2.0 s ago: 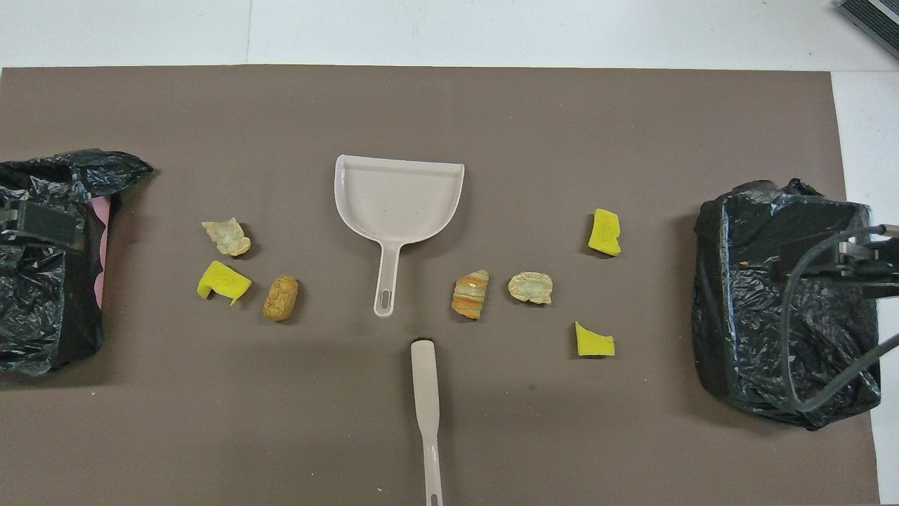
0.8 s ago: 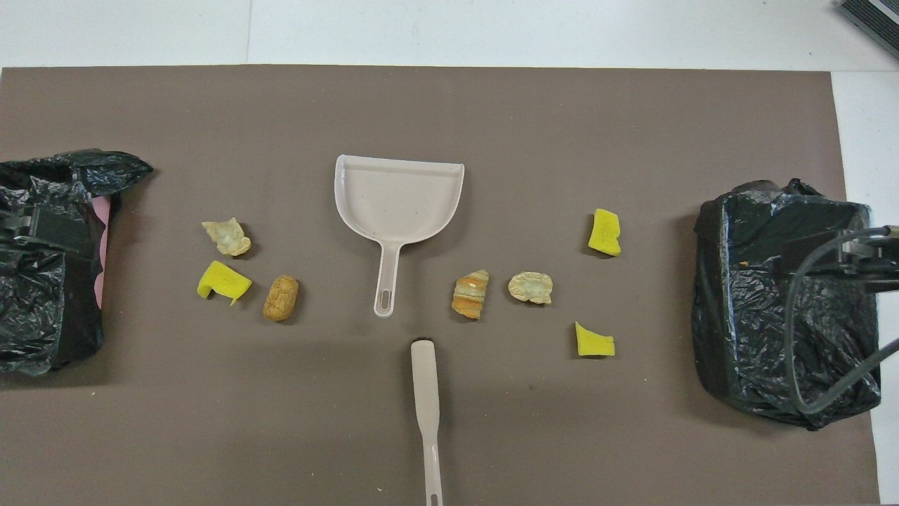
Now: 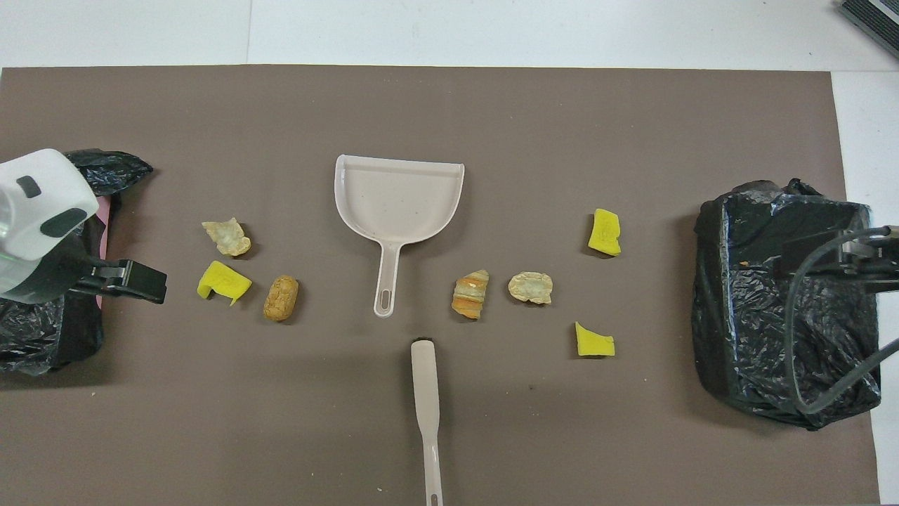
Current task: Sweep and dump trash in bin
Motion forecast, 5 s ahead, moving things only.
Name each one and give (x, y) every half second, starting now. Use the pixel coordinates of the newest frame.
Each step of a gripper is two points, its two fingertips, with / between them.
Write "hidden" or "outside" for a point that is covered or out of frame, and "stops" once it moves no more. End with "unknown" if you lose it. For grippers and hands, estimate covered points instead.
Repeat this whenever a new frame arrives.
beige hand brush: (427, 419) (427, 419) (427, 419) (427, 419) (427, 419) (427, 419) (427, 419) (427, 419) (416, 413) (370, 394) (297, 369)
robot's left gripper: (158, 293)/(83, 288) (205, 308)/(136, 300) (247, 326)/(178, 321) (348, 357)/(282, 357) (425, 412)/(363, 413) (461, 467)/(405, 468) (463, 461)/(409, 463) (455, 452)/(417, 455) (441, 447)/(423, 448) (385, 411)/(370, 414) (311, 400)/(295, 402)
robot's right gripper: (867, 281)/(780, 269) (867, 281)/(780, 269) (867, 281)/(780, 269) (867, 281)/(780, 269) (867, 281)/(780, 269) (864, 282)/(777, 271) (781, 263)/(698, 258) (636, 236)/(566, 229) (526, 240)/(467, 229) (473, 254)/(420, 242) (436, 254)/(383, 243)

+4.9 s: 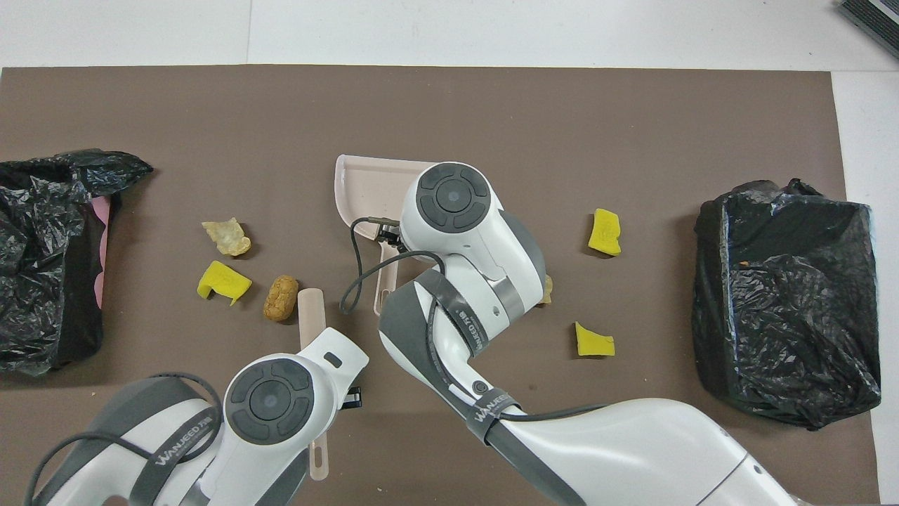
beige dustpan: (398, 216) (398, 216) (398, 216) (401, 212) (404, 210) (412, 221) (431, 240) (438, 254) (442, 263) stops
beige hand brush: (315, 377) (247, 347) (168, 310) (162, 301) (179, 295) (231, 296) (259, 305) (261, 321) (290, 330) (362, 315) (367, 287)
crumpled pastry scrap: (228, 236) (228, 236) (228, 236) (228, 236) (237, 238) (269, 244) (294, 246) (294, 246) (298, 244) (306, 241) (306, 242)
long yellow sponge piece: (223, 282) (223, 282) (223, 282) (223, 282) (234, 282) (272, 281) (298, 282) (298, 281) (320, 275) (385, 254) (425, 239)
brown nugget: (281, 298) (281, 298) (281, 298) (281, 298) (283, 298) (294, 300) (312, 306) (312, 306) (333, 303) (401, 287) (446, 271)
robot's left gripper: (324, 401)/(309, 403) (264, 372)/(247, 374) (178, 333)/(161, 336) (137, 328)/(121, 330) (184, 315)/(170, 316) (243, 318)/(229, 317) (266, 315)/(251, 317) (256, 339)/(241, 342) (303, 350)/(289, 354) (385, 336)/(372, 340) (402, 306)/(388, 311)
robot's right gripper: (447, 253)/(395, 241) (419, 265)/(368, 256) (413, 271)/(379, 265) (405, 268)/(387, 266) (427, 257)/(409, 261) (462, 254)/(449, 267) (494, 240)/(491, 257) (501, 239)/(503, 256) (503, 242)/(505, 259) stops

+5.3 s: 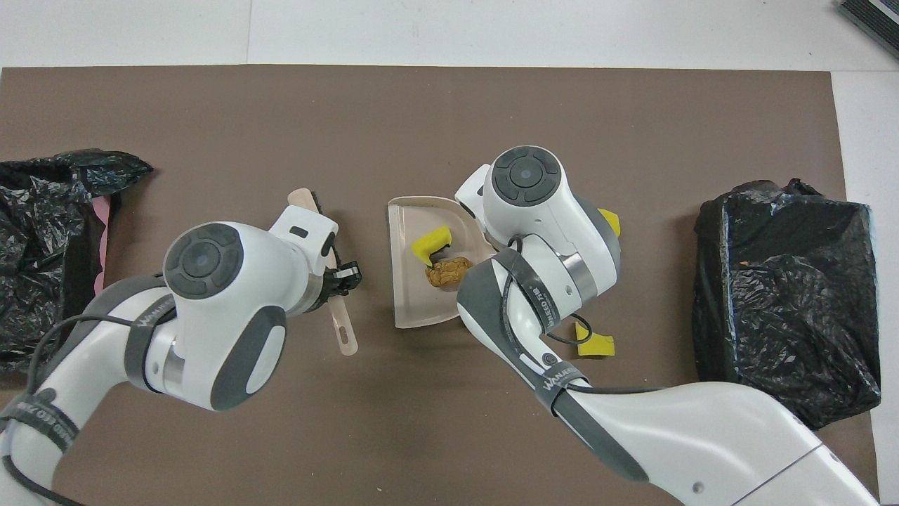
beige dustpan: (448, 260) (448, 260) (448, 260) (449, 260) (460, 250) (521, 232) (639, 252) (779, 308) (876, 338) (887, 331) (891, 332)
beige hand brush: (323, 268) (320, 279) (331, 295) (360, 307) (361, 311) (376, 356) (399, 400) (407, 416) stops
crumpled pastry scrap: hidden hidden (362, 254) (409, 273) (437, 270) (491, 254) (599, 278) (728, 336) (826, 366) (773, 353) (754, 343)
long yellow sponge piece: (431, 245) (432, 245) (433, 245) (451, 243) (470, 233) (531, 214) (648, 233) (784, 288) (877, 311) (864, 308) (847, 312)
brown nugget: (449, 271) (450, 272) (451, 273) (459, 277) (471, 269) (529, 256) (645, 282) (782, 341) (878, 367) (817, 353) (802, 343)
robot's left gripper: (340, 286)/(326, 292) (267, 287)/(252, 289) (331, 317)/(317, 316) (390, 344)/(377, 341) (360, 325)/(346, 326) (384, 374)/(370, 375) (420, 441)/(406, 443) (428, 409)/(387, 418) (382, 314)/(326, 326) (300, 245)/(243, 251) (186, 236)/(121, 234)
robot's right gripper: (510, 244)/(511, 261) (510, 245)/(512, 262) (511, 245)/(512, 263) (512, 246)/(513, 264) (518, 244)/(519, 261) (587, 217)/(584, 236) (715, 244)/(711, 267) (882, 314)/(880, 338) outside outside outside

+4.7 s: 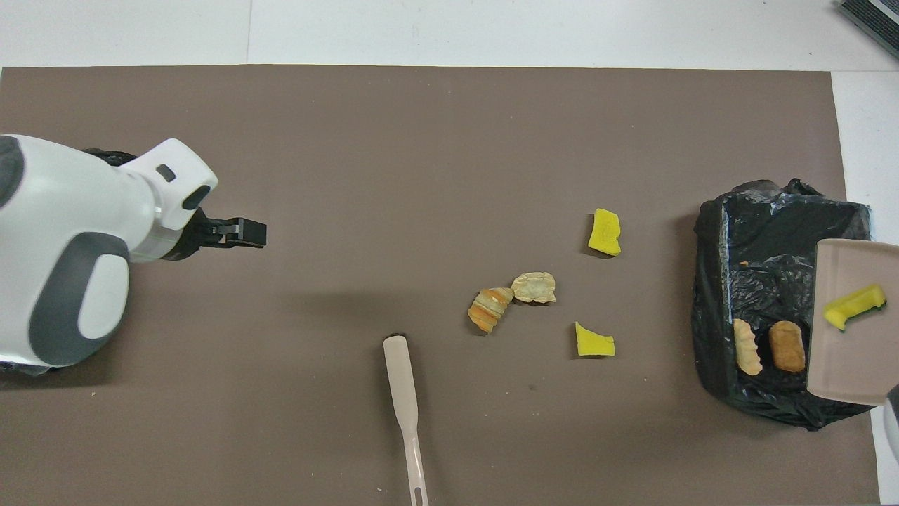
beige dustpan: (885, 326) (893, 334) (890, 320) (864, 298) (733, 252) (566, 230) (466, 207) (408, 214) stops
crumpled pastry scrap: (746, 346) (758, 342) stops
long yellow sponge piece: (854, 306) (845, 315) (827, 311) (813, 308) stops
brown nugget: (787, 346) (808, 342) stops
robot's left gripper: (260, 239)/(201, 241) (168, 237)/(99, 234) (112, 243)/(34, 241) stops
robot's right gripper: outside outside outside outside (818, 285)/(800, 306) (596, 270)/(574, 277) (479, 242)/(458, 243) (412, 251)/(394, 251) (425, 262)/(400, 263) (452, 267)/(412, 269) (453, 357)/(404, 363)

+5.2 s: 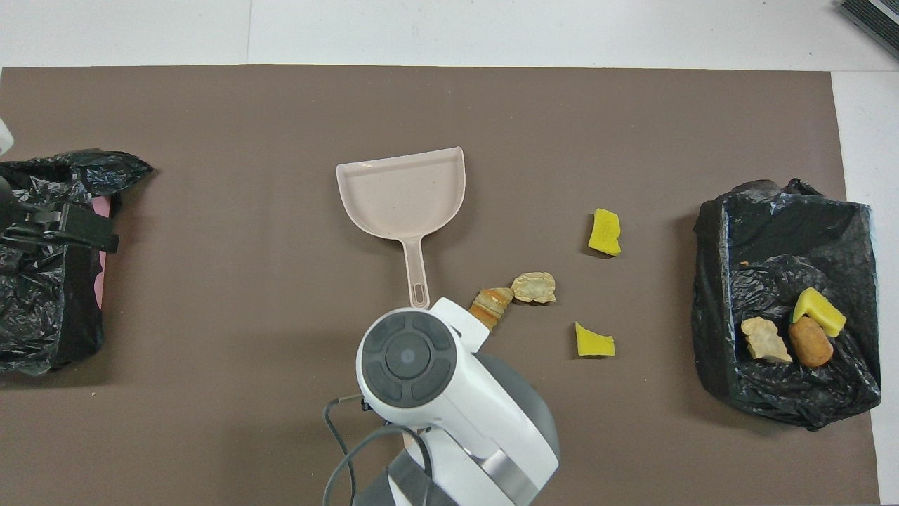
beige dustpan: (403, 209) (403, 209) (403, 209) (403, 209) (403, 209) (403, 209) (403, 209) (405, 210) (408, 211) (385, 196) (363, 184)
beige hand brush: (406, 416) (406, 416) (406, 416) (407, 420) (438, 429) (510, 426) (588, 405) (625, 393) (621, 389) (606, 376) (582, 373)
yellow-green sponge wedge: (593, 342) (593, 342) (593, 342) (593, 342) (593, 342) (593, 342) (593, 342) (592, 341) (589, 339) (573, 332) (552, 324)
robot's left gripper: (109, 242)/(30, 241) (109, 242)/(30, 241) (109, 242)/(30, 241) (106, 231)/(26, 229) (196, 226)/(123, 219) (313, 224)/(249, 223) (404, 230)/(348, 235) (448, 258)/(399, 264) (426, 266)/(408, 268) (405, 255)/(387, 257) (331, 244)/(313, 238)
robot's right gripper: (447, 394)/(401, 401) (450, 443)/(408, 454) (434, 465)/(395, 474) (423, 469)/(407, 473) (447, 485)/(431, 488) (540, 486)/(523, 486) (617, 448)/(600, 445) (654, 443)/(637, 441) (631, 439)/(616, 436) (606, 420)/(591, 417) (581, 420)/(567, 417)

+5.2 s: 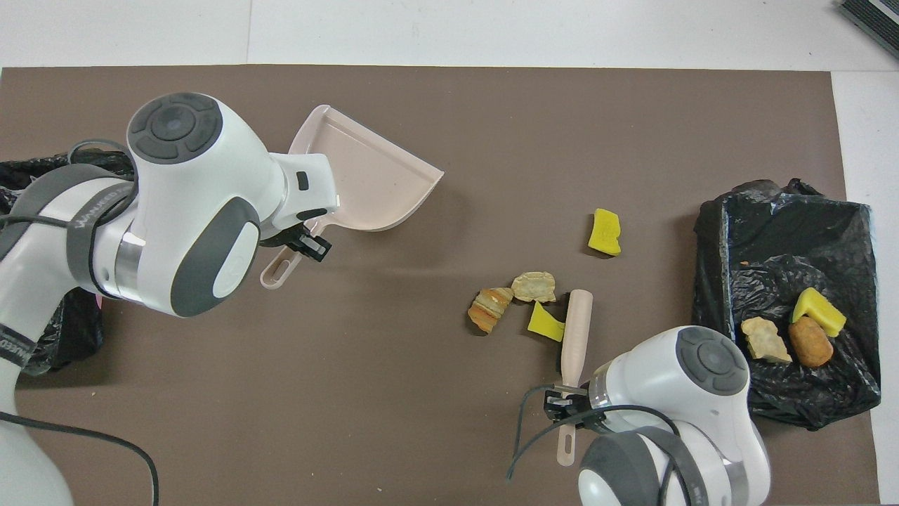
beige dustpan: (357, 181) (356, 226) (373, 273) (398, 299) (409, 304) stops
beige hand brush: (573, 374) (566, 372) (566, 372) (561, 375) (540, 382) (514, 378) (509, 353) (588, 298) (633, 277) (643, 278) (601, 291)
yellow-green sponge wedge: (545, 322) (537, 319) (537, 319) (531, 320) (515, 322) (497, 323) (483, 315) stops
notched yellow sponge piece: (604, 232) (604, 232) (604, 232) (604, 232) (604, 232) (604, 232) (604, 232) (604, 232) (604, 232) (593, 237) (563, 249)
robot's left gripper: (309, 248)/(293, 238) (271, 260)/(265, 243) (297, 296)/(295, 277) (334, 322)/(331, 303) (342, 323)/(340, 304) (343, 321)/(341, 302) (343, 320)/(341, 301) (343, 321)/(338, 304) (344, 323)/(340, 305) stops
robot's right gripper: (572, 421)/(558, 418) (566, 421)/(552, 418) (567, 421)/(552, 418) (566, 421)/(551, 419) (550, 433)/(536, 431) (515, 432)/(499, 433) (519, 407)/(504, 410) (605, 344)/(589, 346) (657, 312)/(642, 315) (673, 315)/(659, 318) (599, 344)/(586, 348)

